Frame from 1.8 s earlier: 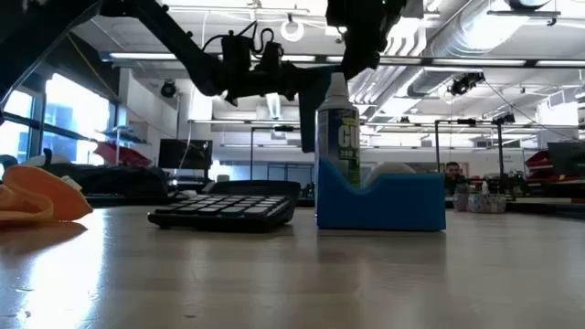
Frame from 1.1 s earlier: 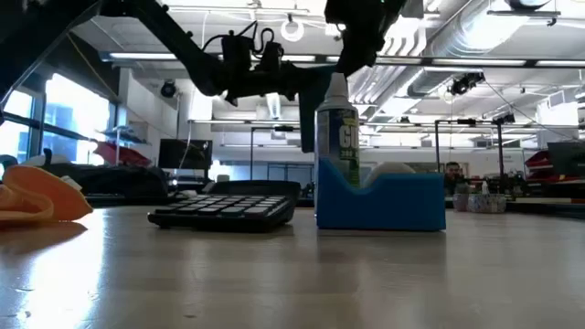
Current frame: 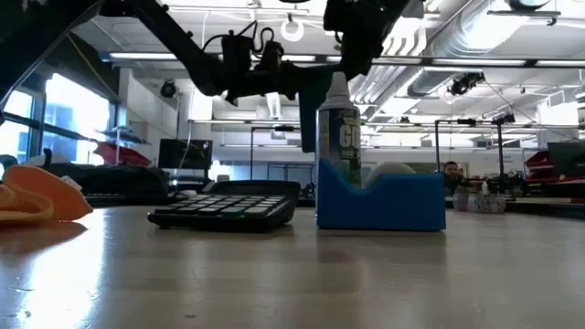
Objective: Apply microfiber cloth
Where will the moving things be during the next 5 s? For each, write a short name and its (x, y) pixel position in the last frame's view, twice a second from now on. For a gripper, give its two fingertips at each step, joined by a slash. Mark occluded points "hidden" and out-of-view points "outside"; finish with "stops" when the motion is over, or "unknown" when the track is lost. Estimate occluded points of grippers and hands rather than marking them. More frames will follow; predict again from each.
flat dark teal case: (325, 108) (324, 108) (324, 108) (325, 109) (326, 112) (330, 113) (337, 111) (344, 109) (353, 109) (363, 109) (366, 110)
left gripper: (325, 79)/(323, 83) (324, 79)/(322, 83) (324, 79)/(322, 83) (325, 80)/(322, 84) (326, 82)/(324, 87) (330, 83)/(327, 88) (337, 81)/(334, 85) (344, 79)/(340, 83) (351, 79)/(347, 84) (359, 80)/(355, 85) (362, 81)/(357, 86)

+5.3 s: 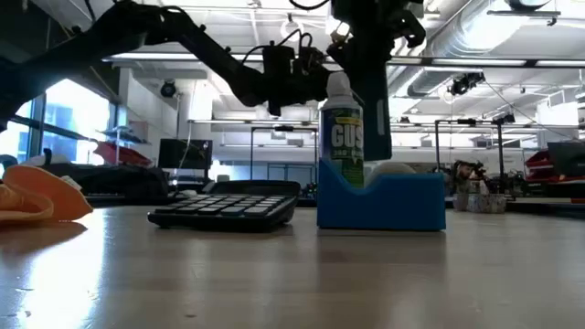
air duster spray can: (341, 149) (335, 147) (334, 147) (333, 147) stops
flat dark teal case: (363, 111) (362, 111) (362, 111) (364, 111) (364, 111) (364, 111) (363, 111) (363, 114) (368, 121) (365, 110) (354, 87)
left gripper: (359, 82)/(355, 87) (359, 81)/(355, 86) (359, 81)/(355, 86) (360, 80)/(356, 85) (360, 80)/(356, 85) (360, 80)/(356, 85) (360, 80)/(356, 85) (362, 84)/(358, 88) (367, 90)/(362, 95) (360, 81)/(356, 86) (346, 61)/(342, 66)

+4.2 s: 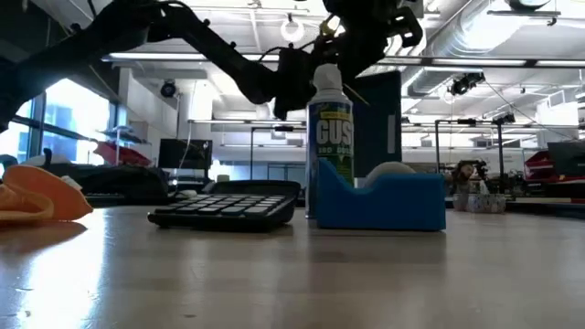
air duster spray can: (329, 146) (329, 146) (329, 146) (329, 146) (328, 146) (330, 147) (332, 147) (358, 144) (390, 140) (456, 140) (508, 145)
flat dark teal case: (371, 124) (360, 101) (350, 78) (339, 55) (305, 47) (296, 65) (293, 90) (292, 97) (291, 100) (287, 108) (285, 111)
left gripper: (368, 93)/(364, 98) (355, 73)/(350, 78) (341, 52)/(337, 58) (327, 32)/(324, 37) (292, 16)/(289, 21) (286, 31)/(282, 37) (287, 55)/(283, 59) (286, 62)/(282, 66) (285, 65)/(281, 69) (281, 71)/(277, 76) (279, 74)/(276, 78)
right gripper: (337, 75)/(345, 79) outside outside outside (350, 20)/(355, 18) (340, 39)/(350, 41) (328, 63)/(344, 70) (349, 69)/(361, 74) (378, 71)/(385, 71) (440, 75)/(444, 73) (491, 82)/(496, 78)

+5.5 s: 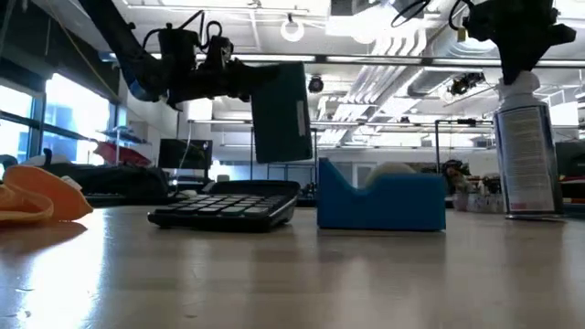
flat dark teal case: (281, 112) (279, 104) (275, 52) (247, 32) (219, 12) (236, 12) (242, 12) (251, 10) (273, 23) (283, 29) (280, 33)
left gripper: (277, 75)/(273, 80) (275, 66)/(271, 70) (263, 15)/(260, 20) (236, 8)/(233, 10) (208, 0)/(206, 1) (223, 0)/(220, 0) (227, 0)/(224, 0) outside (201, 9)/(197, 12) (140, 23)/(124, 73) (40, 139)/(48, 145)
right gripper: (506, 85)/(513, 81) (480, 51)/(497, 57) (367, 30)/(370, 42) (312, 40)/(317, 51) (257, 51)/(264, 61) (250, 38)/(255, 45) (250, 46)/(253, 45) (260, 45)/(263, 43) (295, 54)/(299, 52) (309, 59)/(313, 58) (310, 62)/(313, 60)

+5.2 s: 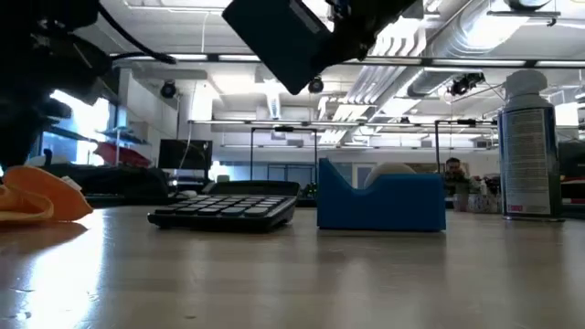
flat dark teal case: (279, 35) (276, 32) (266, 35) (250, 24) (260, 1) (259, 4) (260, 5) (261, 5) (262, 5) (267, 3) (266, 1)
orange microfiber cloth: (37, 196) (47, 201) (131, 136) (217, 42) (237, 30) (235, 17) (237, 11) (241, 8) (244, 5) (257, 14) (253, 21)
left gripper: (7, 178)/(23, 169) (19, 198)/(27, 196) (133, 103)/(143, 101) (208, 0)/(218, 0) outside outside outside outside outside (256, 14)/(258, 18) outside
right gripper: (310, 63)/(314, 61) (313, 60)/(317, 58) (290, 63)/(294, 63) (256, 49)/(260, 53) (264, 19)/(267, 22) (260, 26)/(263, 29) (259, 27)/(263, 31) (260, 27)/(263, 31) (260, 27)/(264, 31) (270, 26)/(274, 29) (273, 22)/(277, 25)

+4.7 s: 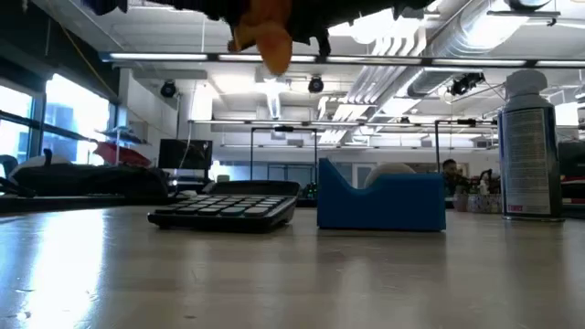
flat dark teal case: (271, 2) (263, 1) (255, 0) (268, 14) (270, 29) (272, 38) (283, 67) (285, 82) (279, 85) (283, 99) (272, 80)
orange microfiber cloth: (264, 20) (243, 21) (222, 23) (214, 23) (224, 19) (241, 20) (227, 44) (206, 95) (188, 147) (189, 169) (191, 177)
left gripper: (256, 14)/(258, 18) outside outside outside outside outside outside (203, 45)/(207, 46) (184, 103)/(190, 97) (172, 123)/(201, 112) (175, 115)/(212, 97)
right gripper: (276, 25)/(280, 28) (271, 19)/(274, 23) (265, 14)/(269, 17) (279, 29)/(282, 33) (283, 40)/(287, 44) (292, 45)/(296, 49) (316, 59)/(320, 68) (327, 61)/(331, 72) (322, 59)/(327, 69) (321, 66)/(326, 75) (313, 44)/(318, 53)

